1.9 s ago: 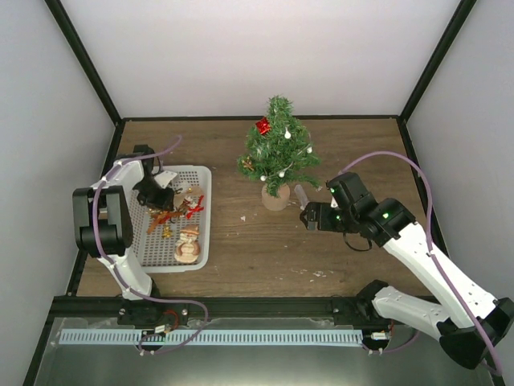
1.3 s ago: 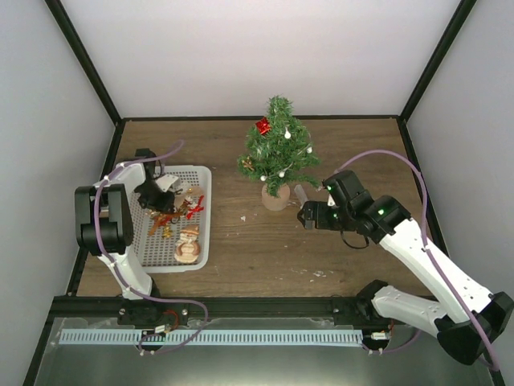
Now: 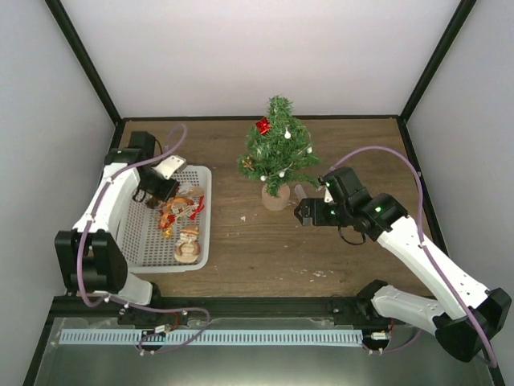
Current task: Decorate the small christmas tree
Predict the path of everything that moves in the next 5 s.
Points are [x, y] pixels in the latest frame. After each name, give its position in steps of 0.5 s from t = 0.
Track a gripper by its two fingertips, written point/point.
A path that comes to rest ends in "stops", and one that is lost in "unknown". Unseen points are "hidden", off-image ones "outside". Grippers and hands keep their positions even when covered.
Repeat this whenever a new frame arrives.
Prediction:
red berry sprig: [173, 217] [173, 217] [175, 216] [176, 216] [177, 215] [178, 214] [184, 209] [182, 203] hidden hidden hidden
orange ribbon bow: [173, 207] [166, 222] [172, 224] [173, 224] [173, 224] [172, 224] [167, 224] stops
robot's left gripper: [173, 194]/[173, 194] [169, 209]/[169, 209] [174, 212]/[176, 215] [174, 206]/[178, 211] [175, 204]/[181, 212] [178, 206]/[185, 213] [180, 208]/[183, 212] [180, 204]/[182, 205] [180, 188]/[181, 189] [213, 152]/[214, 155] [239, 166]/[240, 170]

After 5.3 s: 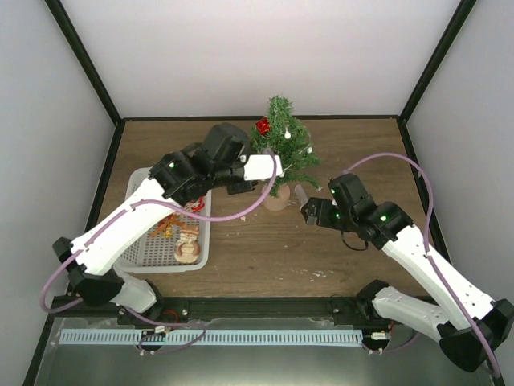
robot's left gripper: [258, 164]/[259, 168] [286, 142]/[287, 147] [285, 151]/[287, 155] [286, 144]/[287, 148] [286, 148]/[287, 154] [285, 145]/[288, 158] [283, 140]/[288, 160] [276, 136]/[283, 161] [262, 144]/[270, 170] [199, 165]/[211, 183] [182, 205]/[191, 216]
robot's right gripper: [306, 210]/[335, 215] [309, 212]/[338, 218] [311, 214]/[340, 221] [311, 216]/[340, 222] [311, 215]/[341, 222] [311, 215]/[341, 222] [311, 215]/[341, 222] [310, 216]/[341, 222] [310, 216]/[341, 222] [312, 208]/[342, 213] [311, 194]/[341, 196]

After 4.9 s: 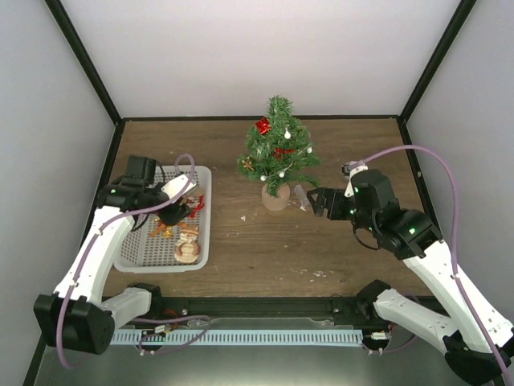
robot's left gripper: [183, 200]/[192, 213] [175, 217]/[181, 221] [163, 224]/[169, 227] [155, 225]/[165, 229] [157, 224]/[164, 227] [160, 226]/[162, 227] [161, 221]/[161, 221] [160, 218]/[166, 221] [170, 209]/[177, 214] [172, 210]/[179, 216] [174, 212]/[179, 217]
robot's right gripper: [312, 193]/[342, 195] [307, 199]/[337, 202] [305, 202]/[335, 205] [304, 205]/[333, 207] [304, 205]/[333, 207] [304, 205]/[333, 207] [304, 204]/[333, 207] [302, 203]/[332, 206] stops

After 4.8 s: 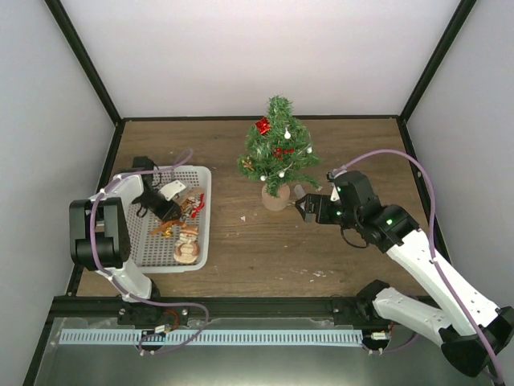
orange ribbon bow: [168, 224] [168, 223] [168, 222] [168, 218] [163, 203] [161, 187] [172, 189] [182, 191] [186, 192] stops
robot's left gripper: [173, 212]/[179, 217] [175, 215]/[180, 220] [178, 218]/[179, 219] [176, 209]/[176, 209] [166, 192]/[166, 192] [170, 178]/[170, 178] [180, 186]/[180, 186] [184, 181]/[184, 181] [186, 182]/[186, 182] [188, 181]/[188, 181] [189, 177]/[189, 177]
robot's right gripper: [299, 203]/[329, 206] [299, 203]/[328, 205] [300, 203]/[328, 206] [301, 203]/[330, 206] [317, 167]/[351, 162] [295, 154]/[325, 137] [271, 122]/[293, 101] [265, 114]/[284, 97] [265, 110]/[276, 100] [273, 103]/[274, 103] [278, 94]/[280, 93]

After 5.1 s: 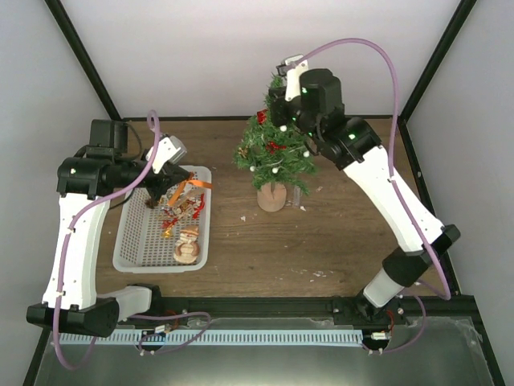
red berry sprig: [275, 146] [269, 146] [266, 147] [273, 147] [274, 146] [271, 146] [270, 145] [268, 143] [265, 142] hidden hidden
orange ribbon bow: [188, 187] [189, 185] [189, 187] [189, 188] [189, 188] [189, 189] [189, 189] [188, 191] [202, 186] [246, 165] [279, 150]
robot's left gripper: [188, 176]/[188, 176] [188, 174]/[188, 174] [188, 176]/[188, 176] [189, 177]/[189, 177] [189, 178]/[189, 178] [189, 178]/[189, 178] [190, 179]/[190, 179] [189, 182]/[189, 182] [196, 171]/[196, 171] [252, 151]/[252, 151] [286, 139]/[286, 139]
robot's right gripper: [274, 90]/[275, 90] [281, 92]/[282, 92] [283, 96]/[284, 96] [288, 93]/[289, 93] [290, 93]/[291, 93] [282, 93]/[291, 95] [272, 100]/[295, 104] [275, 101]/[316, 108] [287, 104]/[329, 112] [333, 124]/[373, 136] [328, 148]/[365, 156]

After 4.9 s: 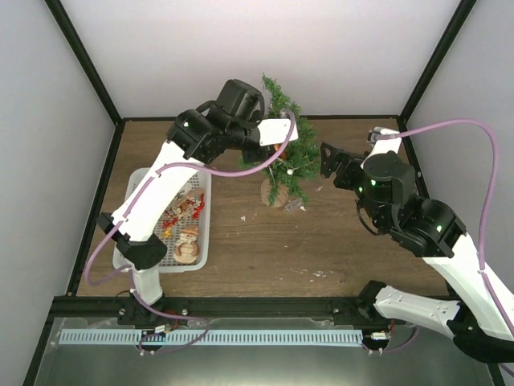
orange ribbon bow: [279, 150] hidden hidden [290, 148] [288, 152] [288, 151] [286, 150] [285, 148] [286, 150] stops
robot's left gripper: [277, 140]/[277, 140] [295, 136]/[295, 136] [293, 143]/[293, 143] [284, 138]/[284, 138] [283, 140]/[283, 141] [283, 135]/[285, 144] [281, 128]/[284, 145] [272, 124]/[274, 132] [273, 138]/[274, 139] [280, 144]/[280, 145] [276, 145]/[277, 149]
robot's right gripper: [326, 145]/[364, 154] [327, 152]/[364, 160] [324, 155]/[361, 163] [321, 158]/[357, 165] [320, 159]/[356, 166] [316, 159]/[352, 167] [313, 159]/[348, 166] [312, 160]/[347, 167] [312, 161]/[347, 168] [316, 162]/[351, 170] [315, 164]/[350, 172]

